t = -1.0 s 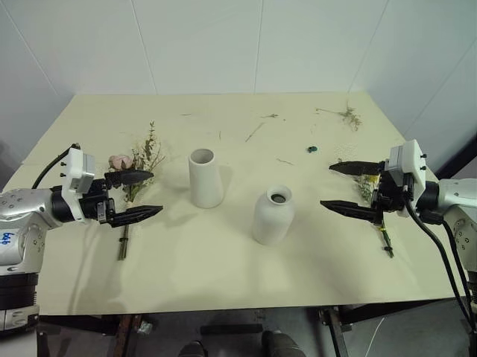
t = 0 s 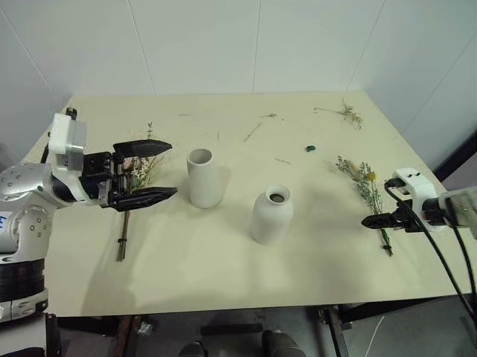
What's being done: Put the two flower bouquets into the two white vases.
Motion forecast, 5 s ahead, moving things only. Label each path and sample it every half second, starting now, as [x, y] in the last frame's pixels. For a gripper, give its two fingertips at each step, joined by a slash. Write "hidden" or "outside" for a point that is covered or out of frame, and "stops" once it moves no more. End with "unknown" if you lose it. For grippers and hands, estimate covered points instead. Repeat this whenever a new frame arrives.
green bouquet with yellow flower: [367, 197] [366, 197] [369, 151] [367, 58] [310, 67] [304, 91] [298, 125] [300, 140] [302, 140] [304, 140] [307, 140]
pink rose bouquet: [135, 181] [135, 181] [135, 181] [135, 181] [135, 181] [135, 181] [135, 181] [135, 181] [135, 181] [136, 181] [141, 155]
left gripper: [172, 147]/[177, 190] [169, 147]/[176, 193] [172, 151]/[177, 193] [173, 153]/[179, 188] [178, 153]/[185, 186] [178, 152]/[186, 183] [170, 147]/[180, 178] [151, 161]/[161, 185] [138, 198]/[143, 208] [132, 224]/[134, 228] [142, 202]/[143, 206]
right gripper: [365, 220]/[361, 223] [370, 218]/[368, 222] [370, 180]/[367, 183] [350, 111]/[347, 114] [297, 131]/[294, 134] [293, 148]/[287, 154] [300, 151]/[279, 172] [319, 145]/[295, 179] [318, 133]/[306, 178] [314, 139]/[308, 187] [312, 143]/[305, 191]

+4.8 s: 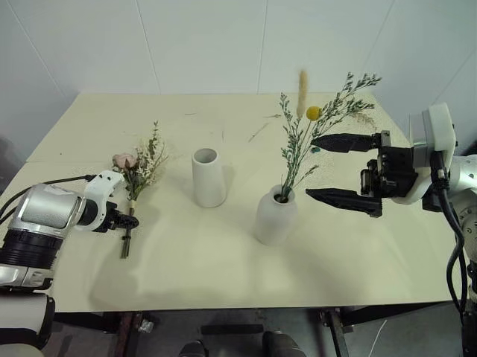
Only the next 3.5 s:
pink rose bouquet: [138, 180] [145, 119] [146, 55] [160, 30] [177, 50] [195, 83] [212, 102] [218, 104]
left gripper: [137, 220]/[139, 224] [148, 176]/[150, 178] [165, 118]/[167, 120] [192, 93]/[196, 96] [203, 116]/[207, 119] [186, 124]/[197, 138] [158, 137]/[171, 163] [150, 152]/[159, 181]
right gripper: [311, 142]/[305, 191] [314, 143]/[305, 191] [316, 144]/[304, 188] [317, 144]/[301, 185] [318, 144]/[299, 184] [320, 145]/[300, 185] [332, 152]/[315, 191] [344, 161]/[329, 200]

